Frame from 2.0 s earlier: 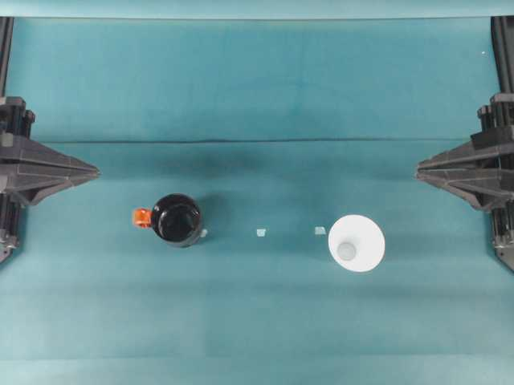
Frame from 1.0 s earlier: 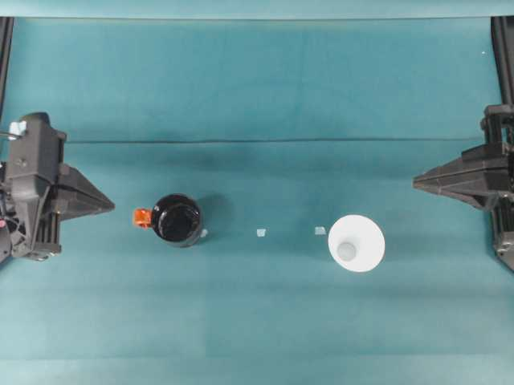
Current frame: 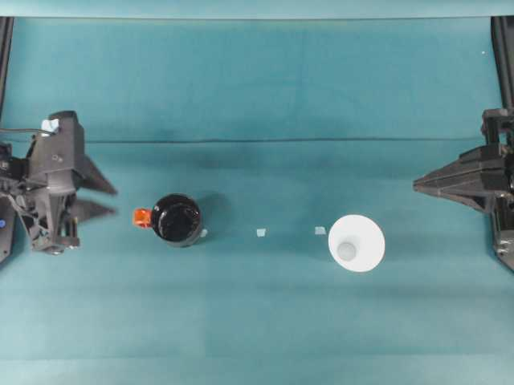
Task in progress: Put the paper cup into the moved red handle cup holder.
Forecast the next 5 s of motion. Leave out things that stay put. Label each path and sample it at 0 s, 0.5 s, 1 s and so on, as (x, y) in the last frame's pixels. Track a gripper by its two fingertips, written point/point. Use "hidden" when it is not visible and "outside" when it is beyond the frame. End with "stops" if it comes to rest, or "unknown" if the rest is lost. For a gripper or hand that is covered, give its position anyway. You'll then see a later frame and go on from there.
black cup holder with red handle: (174, 220) (174, 220) (174, 220) (174, 220) (174, 219) (176, 218) (180, 216) (199, 207) (223, 207) (240, 211) (256, 216)
robot's left gripper: (124, 192)/(125, 214) (128, 183)/(130, 233) (148, 191)/(150, 239) (156, 196)/(159, 243) (155, 196)/(158, 242) (157, 217)/(157, 230) (161, 215)/(162, 228) (172, 201)/(171, 216) (217, 201)/(216, 216) (232, 205)/(232, 219) (237, 211)/(237, 224)

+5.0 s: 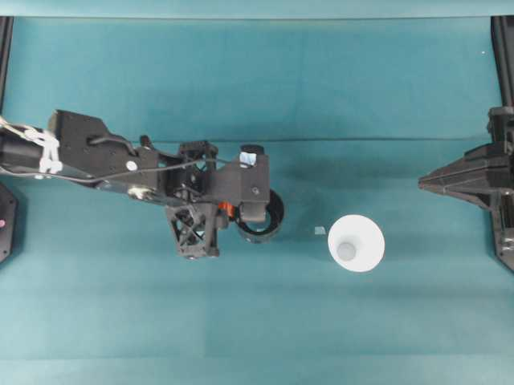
robot's left gripper: (237, 210)/(237, 224) (242, 214)/(242, 228) (242, 215)/(242, 229) (241, 216)/(241, 230) (242, 200)/(241, 247) (241, 201)/(240, 248) (204, 189)/(201, 239) (181, 189)/(176, 240) (173, 188)/(169, 240) (162, 188)/(157, 240) (147, 186)/(143, 238)
robot's right gripper: (423, 182)/(423, 182) (423, 182)/(423, 182) (423, 182)/(423, 182) (423, 182)/(423, 182) (423, 182)/(423, 182) (423, 182)/(423, 182) (423, 182)/(423, 182) (423, 182)/(423, 182) (420, 195)/(425, 160) (375, 210)/(392, 157) (349, 226)/(370, 177)

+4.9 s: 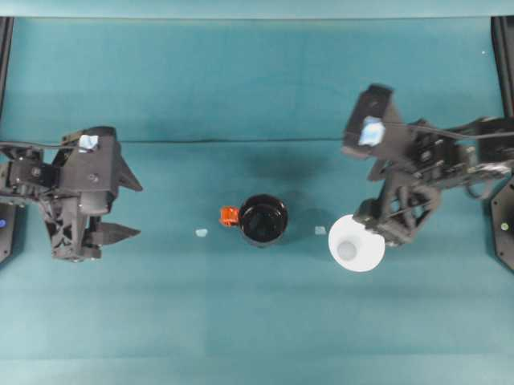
white paper cup: (356, 243) (356, 243) (355, 240) (354, 227) (353, 214) (335, 205) (294, 199) (264, 202) (263, 211) (264, 215) (263, 217)
robot's right gripper: (351, 223)/(372, 173) (351, 239)/(370, 192) (352, 238)/(369, 197) (357, 222)/(357, 222) (349, 206)/(349, 205) (342, 176)/(342, 176) (285, 162)/(285, 162) (267, 178)/(267, 177) (268, 189)/(268, 189) stops

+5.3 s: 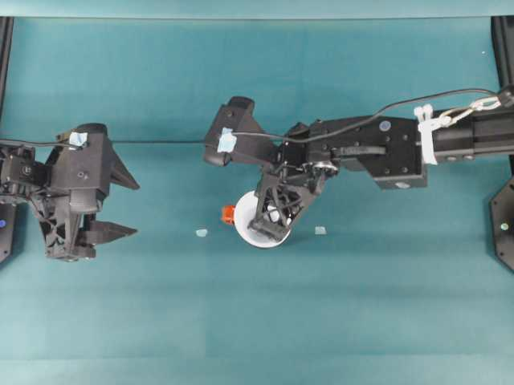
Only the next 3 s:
robot's right gripper: (266, 196)/(266, 195) (255, 219)/(272, 179) (256, 216)/(272, 176) (260, 202)/(274, 157) (281, 204)/(292, 157) (285, 202)/(295, 154) (286, 200)/(296, 152)

